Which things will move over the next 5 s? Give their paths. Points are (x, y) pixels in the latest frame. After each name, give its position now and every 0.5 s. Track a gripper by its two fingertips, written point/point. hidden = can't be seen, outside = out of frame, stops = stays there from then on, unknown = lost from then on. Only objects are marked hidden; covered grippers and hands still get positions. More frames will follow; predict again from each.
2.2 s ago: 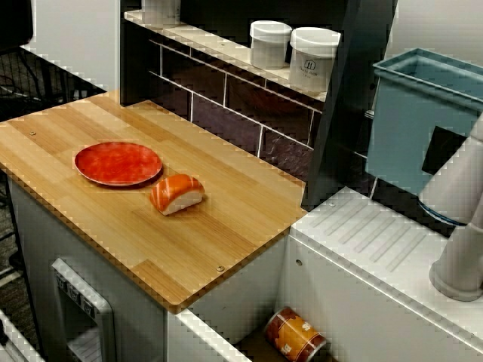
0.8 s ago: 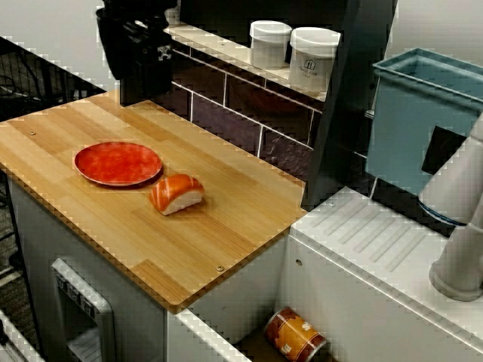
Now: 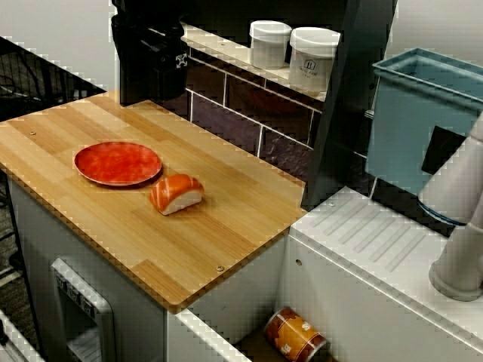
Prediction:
salmon sushi toy: (177, 194) (177, 194) (177, 194) (177, 194) (177, 194) (174, 192) (155, 167) (128, 135) (111, 135) (110, 157) (111, 162)
black robot gripper: (137, 80)/(172, 96) (157, 106)/(192, 129) (162, 138)/(192, 165) (149, 156)/(173, 183) (160, 172)/(184, 198) (164, 179)/(186, 199) (145, 156)/(166, 175) (118, 124)/(140, 142) (100, 124)/(123, 141) (98, 140)/(125, 157) (98, 146)/(127, 164)

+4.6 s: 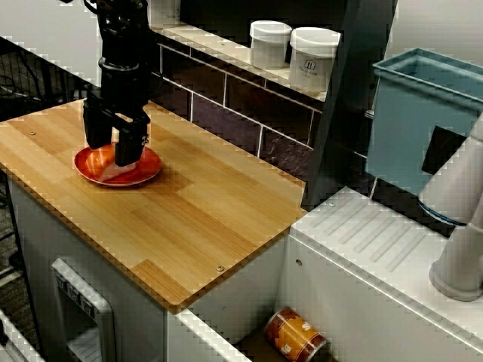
salmon sushi toy: (111, 162) (111, 162) (111, 162) (113, 162) (122, 147) (165, 135) (208, 164) (189, 189) (170, 211) stops
black robot gripper: (99, 144)/(128, 161) (98, 146)/(127, 164) (97, 148)/(127, 167) (98, 156)/(123, 174) (106, 142)/(130, 160) (149, 130)/(175, 150) (192, 157)/(216, 182) (175, 181)/(195, 206) (154, 188)/(176, 215) (157, 173)/(180, 200) (159, 176)/(179, 205)

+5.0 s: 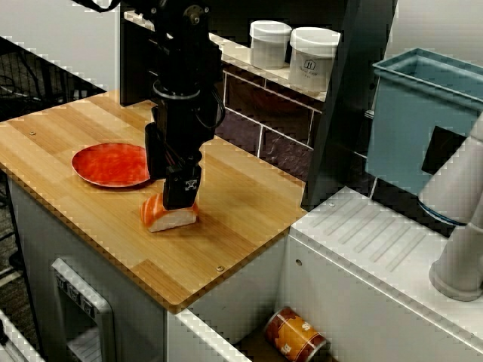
salmon sushi toy: (170, 211) (170, 211) (171, 199) (172, 170) (174, 141) (147, 126) (115, 134) (110, 159) (109, 164) (110, 159) (112, 155)
black robot gripper: (159, 176)/(179, 205) (151, 189)/(170, 219) (147, 187)/(165, 215) (149, 163)/(167, 185) (150, 138)/(169, 155) (125, 125)/(144, 141) (94, 133)/(112, 148) (91, 144)/(114, 164) (91, 141)/(115, 159) (94, 140)/(118, 157) (97, 140)/(120, 155)

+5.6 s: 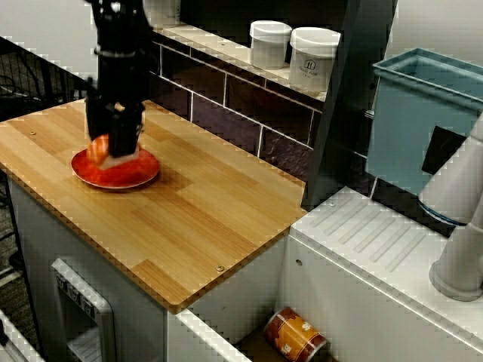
salmon sushi toy: (113, 150) (157, 123) (182, 108) (200, 91) (214, 87) (212, 92) (204, 90) (182, 82) (156, 69) (135, 61) (114, 78)
black robot gripper: (100, 139)/(122, 153) (145, 113)/(167, 129) (170, 97)/(190, 114) (184, 79)/(206, 95) (197, 74)/(219, 90) (196, 78)/(217, 94) (189, 77)/(211, 94) (168, 73)/(192, 91) (142, 62)/(168, 81) (120, 53)/(146, 72) (98, 68)/(123, 87)

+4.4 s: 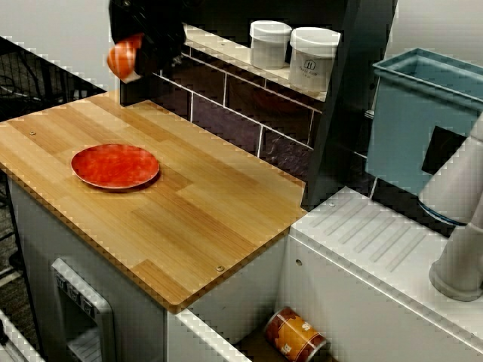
salmon sushi toy: (139, 58) (118, 74) (105, 99) (100, 135) (106, 157) (113, 153) (113, 153) (113, 153) (113, 153) (136, 166) (158, 182)
red plate: (115, 167) (115, 167) (115, 167) (115, 166) (113, 166) (112, 167) (112, 167) (112, 167) (112, 167) (126, 173) (141, 179)
black robot gripper: (125, 50)/(151, 69) (103, 65)/(128, 84) (91, 90)/(114, 108) (84, 112)/(109, 133) (72, 120)/(101, 142) (59, 115)/(88, 135) (51, 112)/(78, 134) (57, 118)/(84, 138) (62, 124)/(88, 144) (95, 132)/(120, 151) (125, 143)/(149, 162)

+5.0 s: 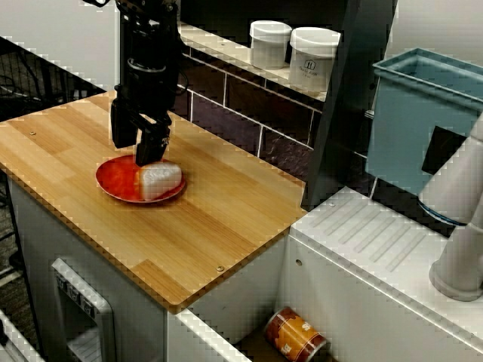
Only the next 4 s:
salmon sushi toy: (158, 182) (170, 190) (172, 192) (172, 192) (173, 193) (181, 202) (186, 208) stops
red plate: (141, 179) (154, 187) (156, 189) (156, 189) (157, 189) (166, 198) (171, 204) stops
black robot gripper: (125, 143)/(149, 162) (128, 153)/(152, 173) (122, 143)/(146, 162) (124, 150)/(148, 170) (134, 162)/(155, 183) (141, 166)/(163, 186) (139, 144)/(162, 162) (156, 138)/(179, 156) (171, 159)/(194, 180)

